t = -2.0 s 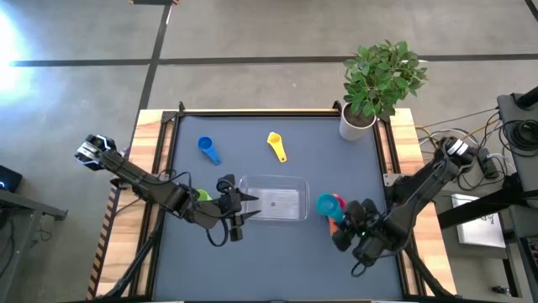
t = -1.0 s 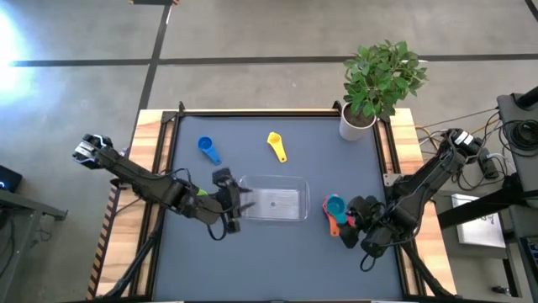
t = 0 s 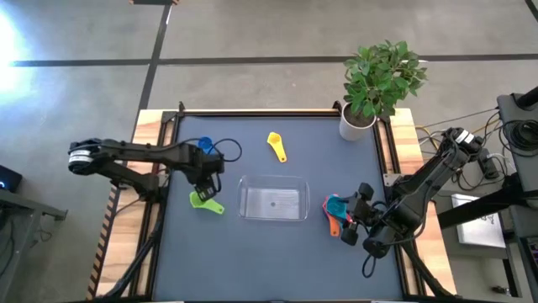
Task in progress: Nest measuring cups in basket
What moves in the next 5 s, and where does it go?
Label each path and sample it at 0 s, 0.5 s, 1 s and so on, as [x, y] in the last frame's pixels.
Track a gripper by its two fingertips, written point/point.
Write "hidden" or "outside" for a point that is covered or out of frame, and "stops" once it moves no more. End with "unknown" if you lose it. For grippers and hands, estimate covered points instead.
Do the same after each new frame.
green measuring cup: [204, 200] [204, 201] [212, 198] [219, 185] [231, 174] [248, 169] [268, 170] [284, 170] stops
clear plastic basket: [273, 198] [273, 198] [273, 198] [273, 198] [282, 200] stops
robot's left gripper: [202, 180]/[205, 186] [195, 184]/[200, 192] [204, 188]/[204, 188] [209, 174]/[209, 174] [219, 161]/[219, 161] [238, 158]/[238, 158] [260, 160]/[260, 160] [273, 157]/[273, 157] stops
robot's right gripper: [332, 214]/[337, 201] [332, 213]/[337, 200] [332, 213]/[337, 200] [331, 213]/[337, 200] [329, 207]/[334, 194] [315, 198]/[321, 185] [307, 190]/[313, 176] [296, 183]/[305, 165] [284, 183]/[292, 166] [287, 181]/[296, 165] [288, 181]/[293, 170]

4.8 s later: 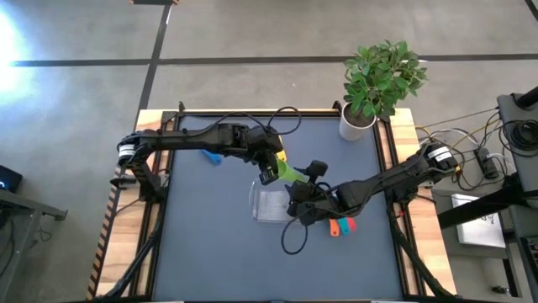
green measuring cup: [287, 171] [288, 170] [291, 167] [321, 179] [335, 200] [337, 203] [338, 205] stops
blue measuring cup: [208, 149] [208, 149] [208, 149] [208, 149] hidden hidden hidden [207, 149] [206, 148] [205, 147] [231, 134]
robot's left gripper: [275, 159]/[275, 159] [275, 160]/[275, 160] [273, 157]/[274, 163] [263, 142]/[267, 152] [245, 145]/[249, 153] [243, 142]/[248, 150] [237, 138]/[242, 145] [215, 133]/[221, 137] [210, 141]/[217, 145] [213, 145]/[214, 145] [243, 125]/[243, 125]
robot's right gripper: [287, 183]/[295, 168] [290, 177]/[294, 170] [297, 174]/[301, 167] [327, 188]/[332, 182] [343, 210]/[347, 204] [346, 215]/[351, 209] [343, 220]/[351, 209] [339, 215]/[346, 204] [339, 215]/[346, 203] [339, 214]/[346, 203] [333, 200]/[341, 188]

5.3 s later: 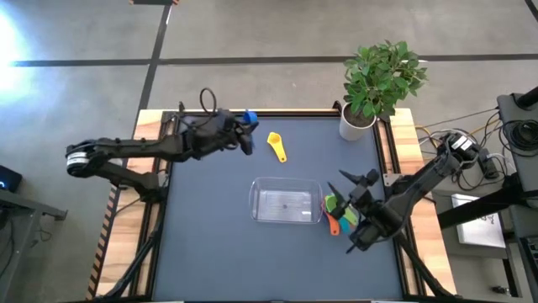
blue measuring cup: [250, 124] [268, 129] [285, 133] [299, 137] [299, 137] [298, 135] [303, 133] [315, 152] [329, 183] [337, 201] [338, 206]
robot's left gripper: [258, 122]/[258, 122] [286, 130]/[286, 130] [304, 137]/[304, 137] [304, 138]/[304, 138] [304, 138]/[304, 138] [303, 135]/[303, 135] [303, 134]/[304, 135] [301, 136]/[304, 147] [295, 142]/[298, 154] stops
robot's right gripper: [329, 183]/[339, 173] [327, 176]/[338, 166] [320, 176]/[330, 165] [301, 186]/[306, 173] [300, 164]/[307, 151] [294, 154]/[300, 146] [302, 148]/[302, 148] [322, 157]/[322, 157] [340, 197]/[340, 197] [348, 217]/[348, 217] [349, 219]/[349, 219]

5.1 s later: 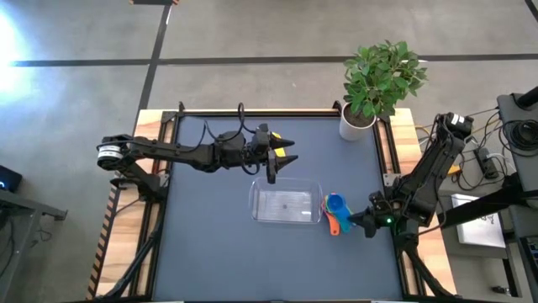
yellow measuring cup: [277, 146] [277, 146] [277, 146] [277, 146] [277, 146] [277, 146] [272, 143] [291, 145] [308, 148] [313, 150] [312, 151]
robot's left gripper: [295, 144]/[298, 156] [295, 145]/[298, 157] [280, 132]/[285, 142] [265, 120]/[272, 127] [267, 130]/[274, 137] [265, 134]/[271, 139] [268, 131]/[268, 131] [287, 126]/[287, 126] [309, 136]/[309, 136] stops
robot's right gripper: [349, 219]/[349, 219] [350, 222]/[353, 218] [351, 212]/[354, 203] [350, 206]/[353, 197] [350, 206]/[353, 197] [350, 206]/[353, 197] [350, 206]/[353, 197] [349, 197]/[352, 188] [344, 182]/[350, 174] [330, 172]/[337, 164] [316, 163]/[322, 154]

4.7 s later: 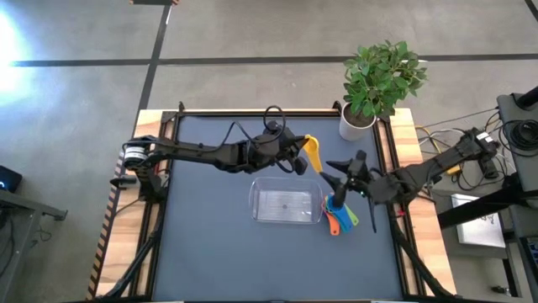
yellow measuring cup: [312, 151] [312, 150] [314, 151] [323, 162] [337, 193] [344, 209] stops
robot's left gripper: [308, 137]/[308, 137] [308, 138]/[308, 138] [309, 139]/[309, 139] [293, 136]/[297, 142] [279, 149]/[283, 156] [279, 157]/[283, 164] [282, 159]/[285, 166] [285, 161]/[288, 168] [285, 161]/[288, 168] [285, 163]/[288, 170] [286, 165]/[289, 173]
robot's right gripper: [321, 172]/[327, 163] [315, 158]/[320, 151] [316, 157]/[316, 157] [328, 169]/[328, 169] [343, 203]/[343, 203] [350, 216]/[350, 216] [350, 217]/[350, 217] [348, 215]/[349, 214] [350, 214]/[353, 209] [353, 210]/[358, 203] [346, 218]/[354, 207]

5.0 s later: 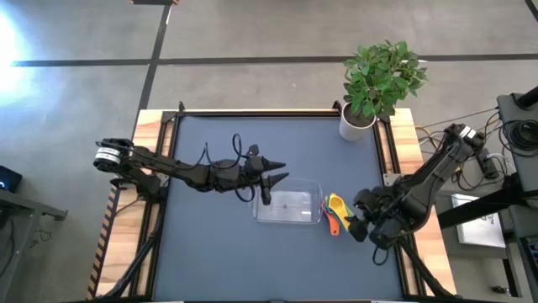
robot's right gripper: [346, 218]/[354, 207] [342, 218]/[356, 203] [342, 218]/[354, 204] [334, 223]/[345, 210] [331, 226]/[343, 215] [328, 223]/[341, 211] [328, 217]/[340, 205] [330, 218]/[342, 201] [339, 223]/[351, 206] [344, 229]/[353, 212] [340, 225]/[350, 209]

